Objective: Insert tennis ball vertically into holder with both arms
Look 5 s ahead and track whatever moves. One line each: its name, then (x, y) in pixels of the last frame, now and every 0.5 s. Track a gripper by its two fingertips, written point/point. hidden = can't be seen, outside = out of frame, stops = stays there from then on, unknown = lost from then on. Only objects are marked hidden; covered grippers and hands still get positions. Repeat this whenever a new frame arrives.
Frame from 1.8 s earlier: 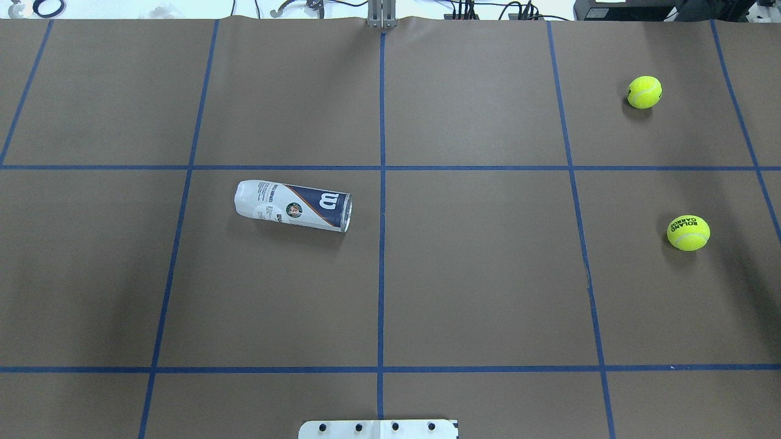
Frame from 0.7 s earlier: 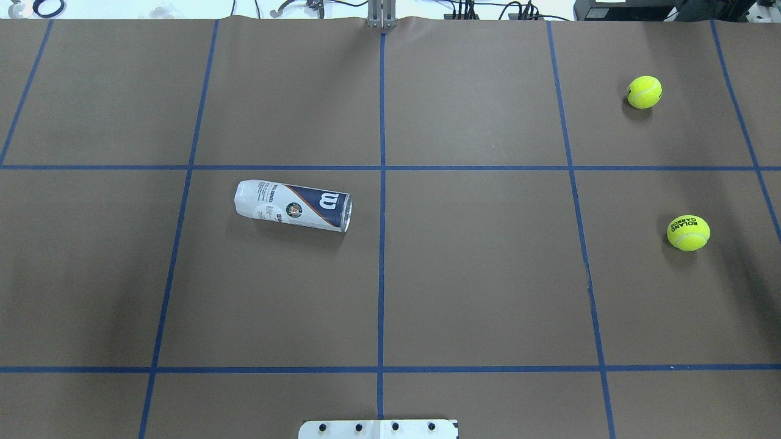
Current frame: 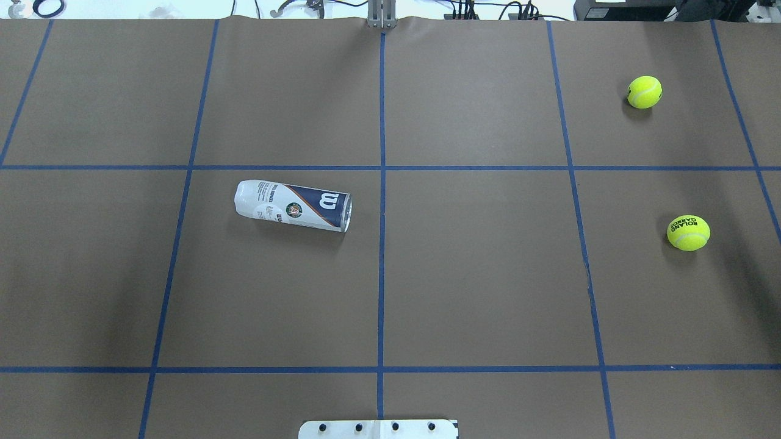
robot's left gripper: outside outside outside outside/(1, 106) outside/(28, 95) (47, 102)/(81, 104) (141, 113)/(176, 128) (217, 131)/(245, 156) (264, 138)/(287, 173) (300, 139)/(321, 180) (324, 160)/(333, 206)

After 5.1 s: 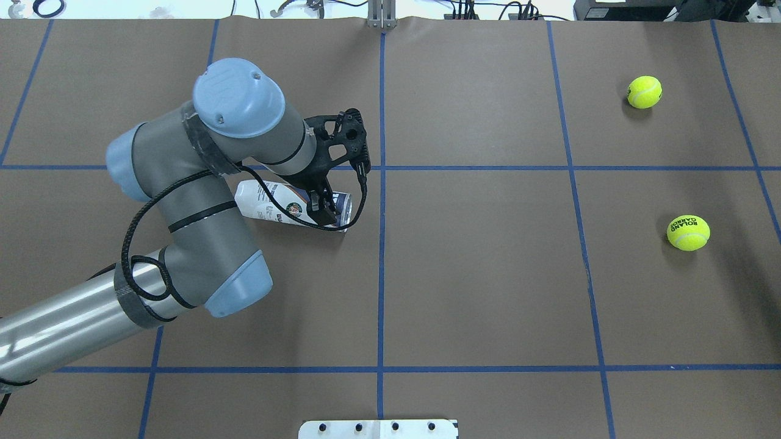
Wilson tennis ball can: (293, 205) (293, 205) (293, 205) (293, 205) (293, 205) (293, 205) (293, 205) (293, 205) (297, 198) (322, 177) (361, 161)
robot's left gripper: (326, 163)/(333, 210) (329, 174)/(326, 219) (332, 185)/(325, 230) (341, 189)/(333, 233) (343, 189)/(336, 232) (346, 191)/(339, 234) (345, 192)/(338, 234) (346, 193)/(339, 233) (347, 192)/(341, 227) (367, 159)/(366, 198) (399, 117)/(415, 157)

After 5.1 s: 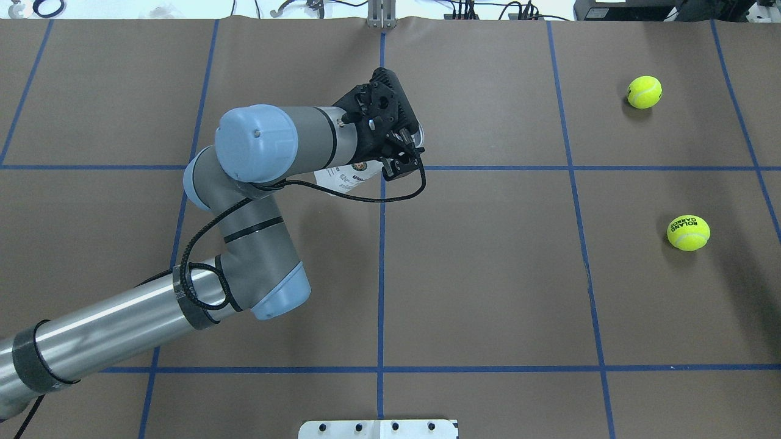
Wilson tennis ball can: (366, 159) (371, 137) (381, 153) (389, 172) stops
robot's left gripper: (399, 112)/(417, 151) (378, 88)/(406, 121) (379, 108)/(410, 138) (385, 127)/(416, 157) stops
robot's right gripper: outside outside (769, 153)/outside (731, 160)/(775, 157) (698, 194)/(743, 191) (691, 214)/(734, 209) (681, 223)/(723, 216) (677, 229)/(720, 220) (679, 233)/(722, 224) (673, 237)/(716, 227) (667, 240)/(709, 228)

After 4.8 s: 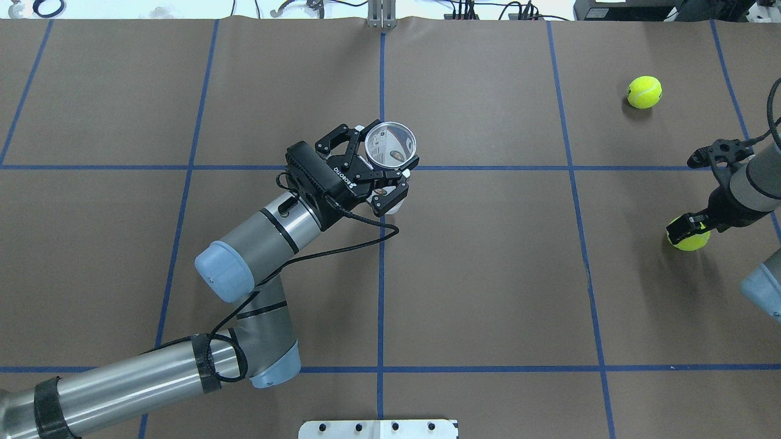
Wilson tennis ball can: (388, 171) (388, 171) (388, 172) (387, 176) (385, 183) stops
yellow tennis ball with black lettering: (688, 233) (686, 229) (683, 225) (659, 210) (619, 189) (602, 179) (592, 170) (585, 165) stops
robot's left gripper: (382, 125)/(416, 158) (381, 125)/(415, 158) (381, 125)/(415, 158) (380, 130)/(414, 162) (377, 137)/(411, 170) (378, 140)/(414, 175) (368, 135)/(406, 172) (343, 143)/(379, 178) stops
robot's right gripper: (670, 240)/(712, 229) (665, 240)/(705, 228) (664, 236)/(695, 228) (644, 216)/(676, 209) (596, 188)/(628, 189) (582, 178)/(614, 181) (571, 169)/(604, 173) (563, 163)/(598, 168) stops

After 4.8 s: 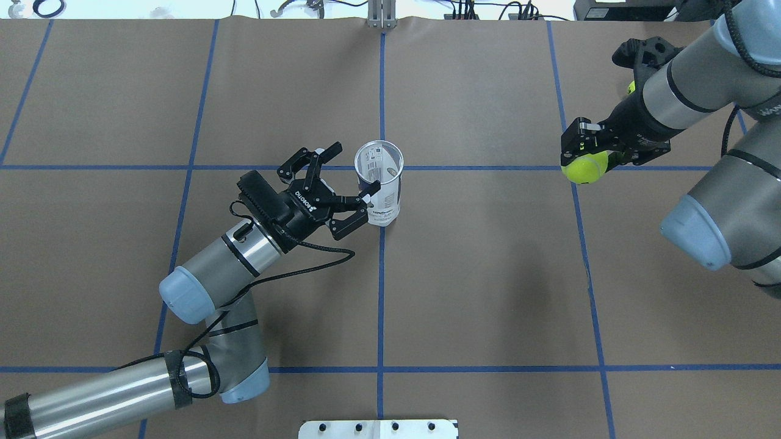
yellow tennis ball with black lettering: (585, 165) (579, 164) (573, 164) (534, 162) (478, 159) (435, 151) (409, 146) (400, 148) (391, 150) (382, 151) (381, 151)
robot's left gripper: (342, 147)/(378, 182) (350, 155)/(385, 191) (355, 156)/(390, 192) (355, 150)/(391, 186) (354, 151)/(390, 186) (360, 149)/(396, 184) (360, 149)/(397, 184) (361, 149)/(397, 184) (361, 150)/(397, 184) (360, 148)/(396, 183) (363, 147)/(395, 177)
robot's right gripper: (563, 163)/(598, 168) (564, 163)/(598, 169) (557, 162)/(592, 168) (510, 158)/(545, 169) (460, 154)/(496, 167) (415, 144)/(453, 159) (389, 139)/(427, 154) (370, 140)/(408, 155) (364, 144)/(402, 158) stops

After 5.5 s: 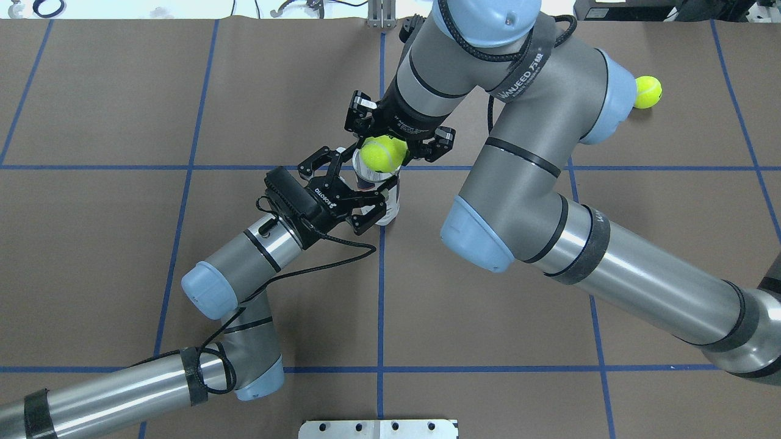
yellow tennis ball with black lettering: (383, 151) (381, 200) stops
plain yellow tennis ball: (644, 93) (644, 93) hidden (644, 93) (644, 93) (644, 93) (644, 92) (643, 88) (640, 85) (607, 82) (575, 79)
robot's right gripper: (363, 145)/(403, 160) (358, 141)/(411, 161) (421, 126)/(471, 143) (556, 82)/(604, 88) (631, 63)/(676, 65) (635, 76)/(679, 75) (628, 89)/(670, 86) (625, 95)/(664, 92) (624, 86)/(652, 83) (600, 58)/(631, 58) (554, 67)/(588, 73)

